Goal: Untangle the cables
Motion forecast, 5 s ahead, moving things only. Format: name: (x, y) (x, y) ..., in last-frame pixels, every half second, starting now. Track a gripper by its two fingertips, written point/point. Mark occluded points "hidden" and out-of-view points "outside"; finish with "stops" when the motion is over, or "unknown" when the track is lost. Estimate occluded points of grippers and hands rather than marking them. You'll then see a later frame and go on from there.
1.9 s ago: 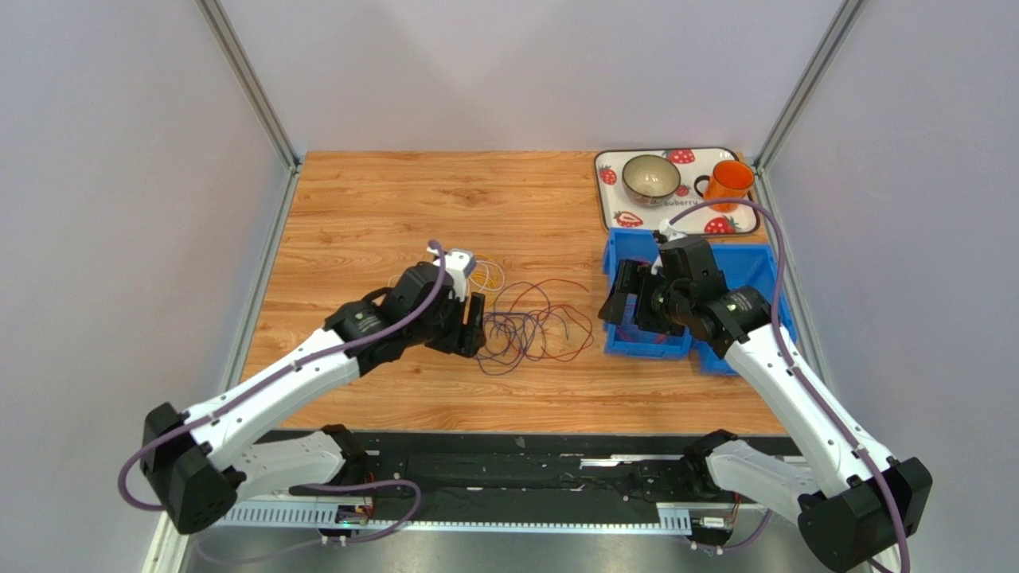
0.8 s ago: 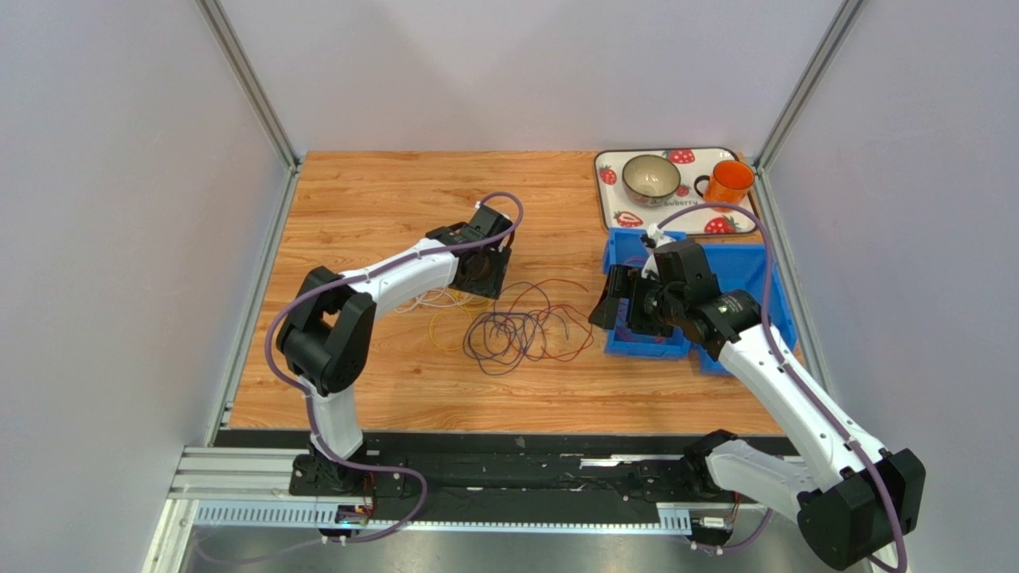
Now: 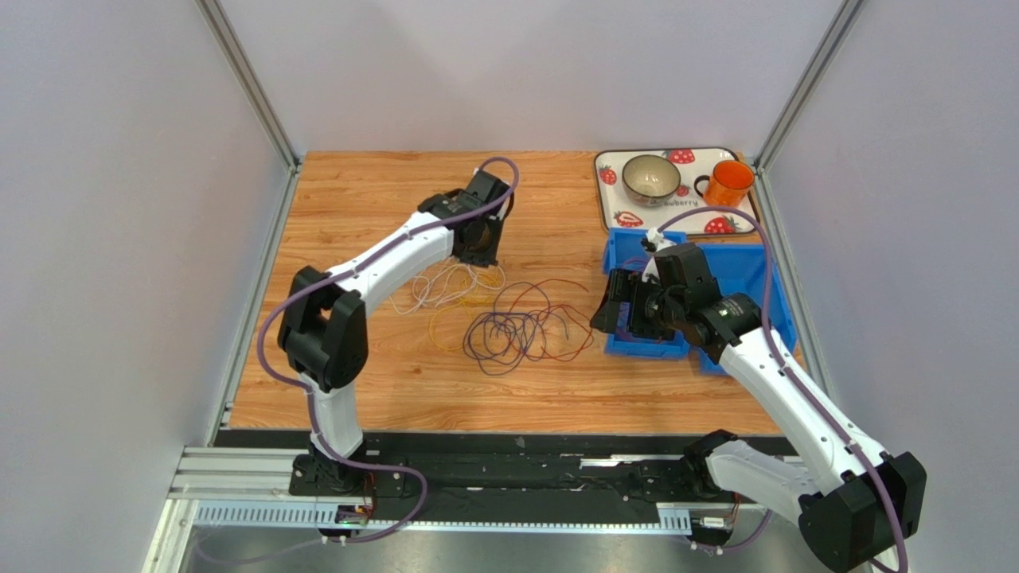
white cable: (462, 282) (477, 230) (468, 254) (481, 289) (481, 292) (483, 290) (489, 294) (493, 299) (501, 301) (533, 258) (606, 228)
white cable: (444, 290) (483, 267) (472, 305) (460, 312) stops
yellow cable: (465, 309) (481, 284) (500, 276) stops
robot's left gripper: (483, 263)/(483, 263) (474, 112)/(474, 112) (479, 222)/(479, 222) (488, 250)/(488, 250) (482, 234)/(482, 234) (486, 230)/(486, 230) (495, 228)/(495, 228) (501, 230)/(501, 230) (484, 235)/(506, 235) (393, 275)/(429, 280) (369, 326)/(406, 333)
robot's right gripper: (593, 323)/(630, 327) (593, 321)/(629, 326) (588, 319)/(622, 323) (549, 289)/(579, 292) (509, 281)/(538, 282) (513, 273)/(536, 259) (486, 284)/(510, 262) (484, 270)/(494, 261) (496, 253)/(496, 253) (555, 183)/(555, 183) (642, 120)/(642, 120)

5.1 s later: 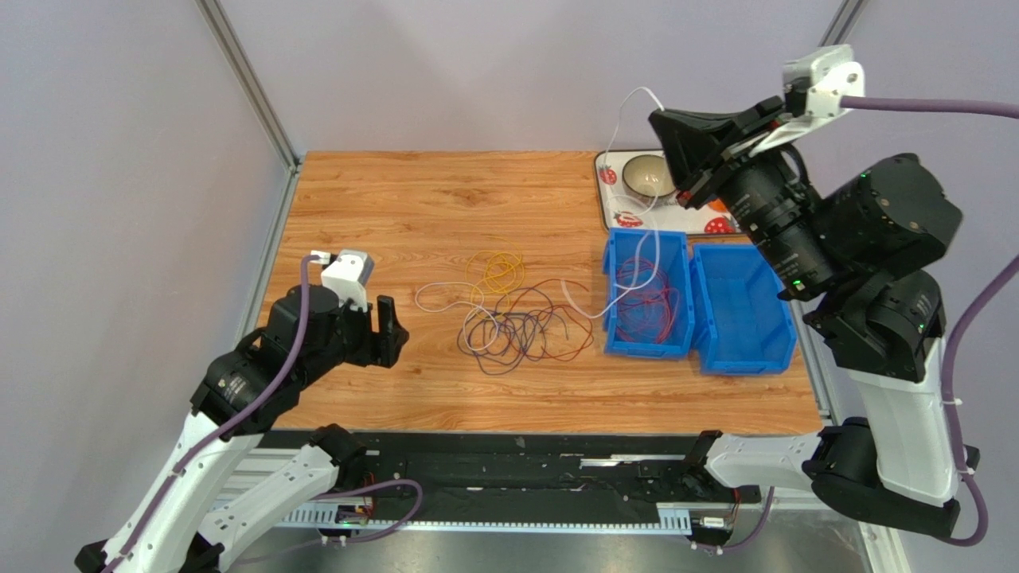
white cable: (619, 223) (636, 223) (631, 238) (669, 240) (649, 258) (645, 277) stops
robot's right gripper: (657, 112)/(657, 112) (676, 129)/(676, 129) (700, 119)/(700, 119) (717, 125)/(717, 125) (675, 167)/(675, 167) (673, 208)/(673, 208) (677, 252)/(677, 252) (664, 271)/(664, 271) (657, 294)/(657, 294) (673, 307)/(675, 307) (673, 261)/(695, 271)

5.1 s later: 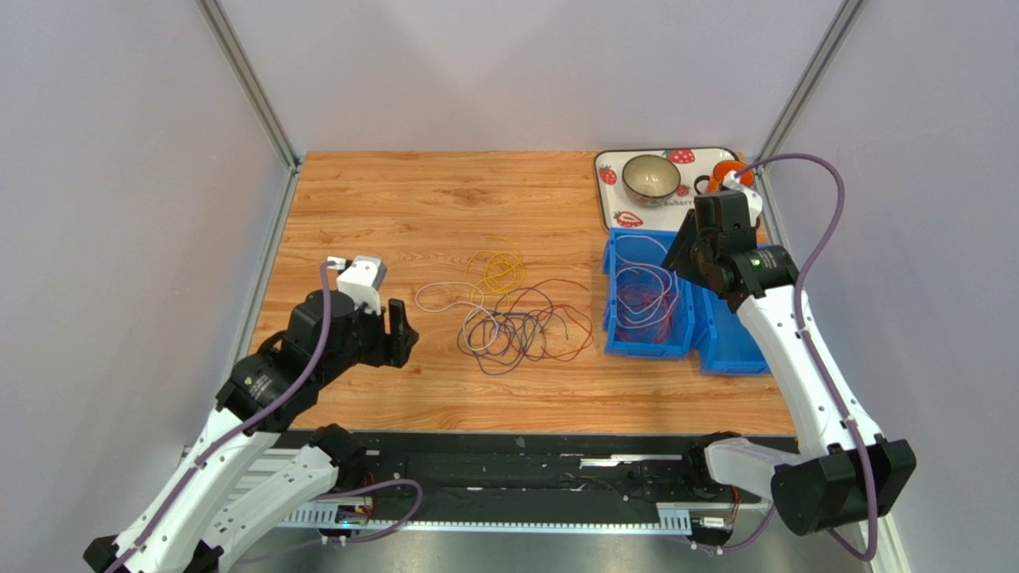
white cable: (459, 314) (459, 314) (459, 314) (459, 314) (460, 315) (463, 316) (465, 314) (458, 292) (436, 219) (486, 235) (528, 254)
robot's left gripper: (385, 328)/(417, 334) (426, 327)/(451, 331) (442, 317)/(466, 314) (445, 307)/(464, 293) (453, 312)/(468, 294) (457, 308)/(467, 294) (464, 301)/(464, 301) (452, 277)/(452, 277) (441, 208)/(441, 208) (495, 232)/(495, 232) (533, 256)/(533, 256)
robot's right gripper: (672, 260)/(693, 270) (629, 289)/(647, 296) (613, 305)/(631, 310) (614, 310)/(632, 313) (615, 314)/(634, 316) (616, 314)/(634, 317) (617, 314)/(634, 317) (615, 315)/(632, 317) (612, 316)/(627, 318) (592, 304)/(606, 303) (577, 279)/(590, 275)

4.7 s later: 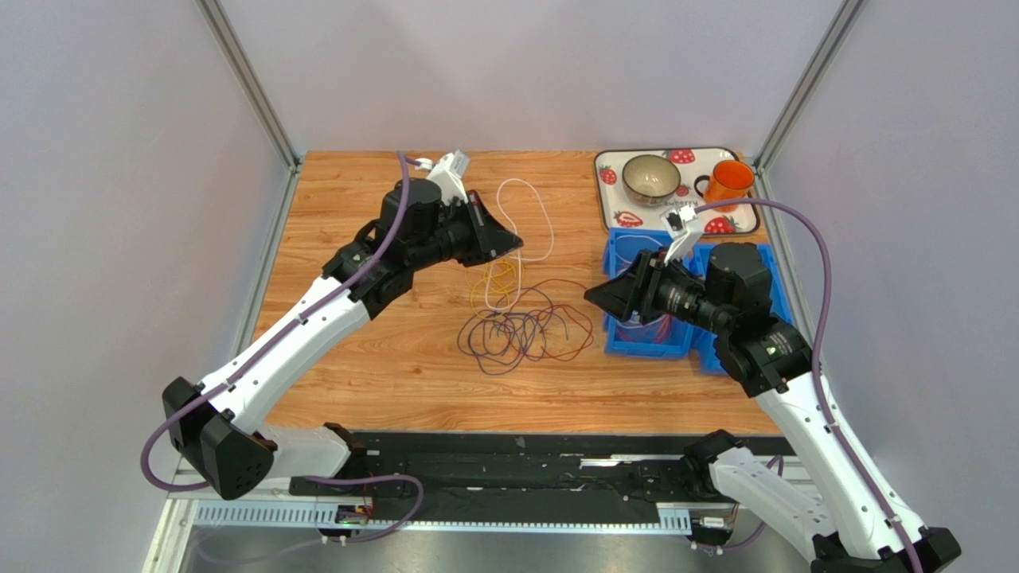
white cable: (519, 244) (536, 264) (543, 272) (547, 270) (550, 281) (576, 275) (627, 272) (640, 286) (643, 292) stops
robot's left gripper: (519, 241)/(519, 241) (543, 260)/(543, 260) (556, 267)/(556, 267) (560, 266)/(560, 266) (555, 268)/(563, 266) (449, 270)/(482, 269) (356, 303)/(396, 308) (340, 317)/(380, 319) stops
robot's right gripper: (586, 293)/(599, 290) (563, 281)/(574, 277) (548, 279)/(558, 276) (552, 276)/(555, 275) (557, 276)/(557, 276) (591, 246)/(591, 246) (633, 239)/(633, 239) (657, 244)/(657, 244) (669, 259)/(669, 259) (665, 277)/(665, 277) (672, 280)/(672, 280)

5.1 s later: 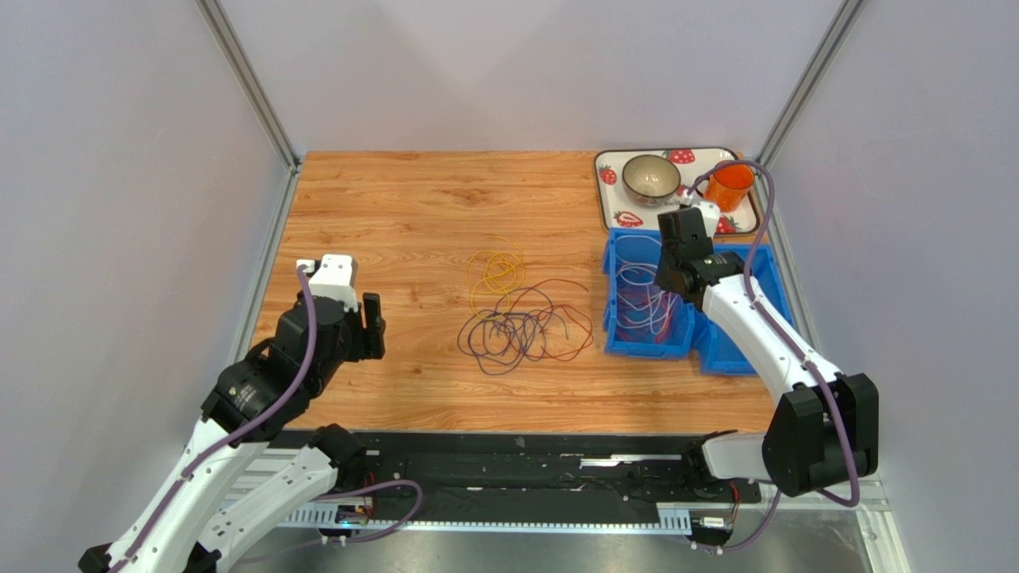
robot's left gripper: (346, 320)/(383, 322) (346, 320)/(383, 322) (346, 320)/(383, 322) (347, 320)/(383, 323) (395, 322)/(422, 327) (453, 324)/(478, 329) (480, 286)/(505, 289) (478, 274)/(498, 276) (475, 281)/(495, 284) (464, 286)/(483, 288) (472, 286)/(481, 287)
robot's right gripper: (673, 279)/(673, 279) (656, 292)/(656, 292) (626, 290)/(644, 295) (632, 266)/(656, 273) (636, 288)/(659, 295) (632, 306)/(654, 312) (626, 309)/(647, 314) (623, 313)/(643, 318) stops

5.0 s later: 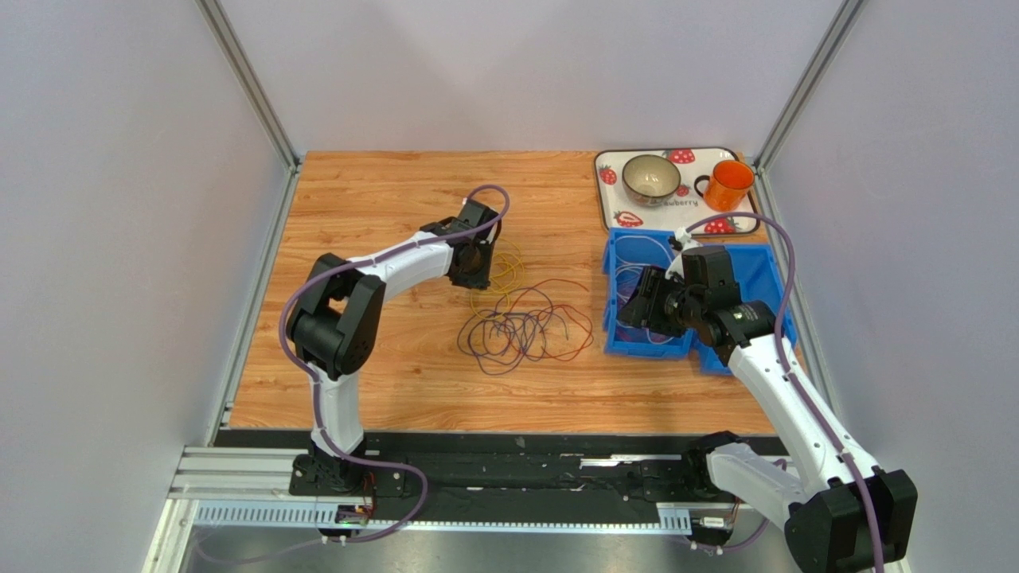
yellow cable: (498, 274) (495, 274) (491, 264) (483, 276) (470, 308) (470, 328) (471, 329) (471, 325) (474, 302) (551, 241) (688, 173)
robot's left gripper: (472, 286)/(481, 287) (478, 281)/(478, 281) (455, 136)/(455, 136) (462, 201)/(462, 201) (434, 268)/(434, 268) (432, 305)/(432, 305) (435, 303)/(435, 303) (425, 305)/(439, 305) (381, 307)/(418, 307) (368, 319)/(405, 321) (369, 320)/(405, 323)
robot's right gripper: (619, 315)/(639, 320) (620, 315)/(640, 320) (613, 309)/(633, 314) (589, 307)/(611, 308) (536, 309)/(560, 312) (495, 311)/(520, 310) (493, 316)/(509, 314) (498, 315)/(498, 315) (501, 220)/(501, 220) (601, 141)/(601, 141) (782, 76)/(782, 76)

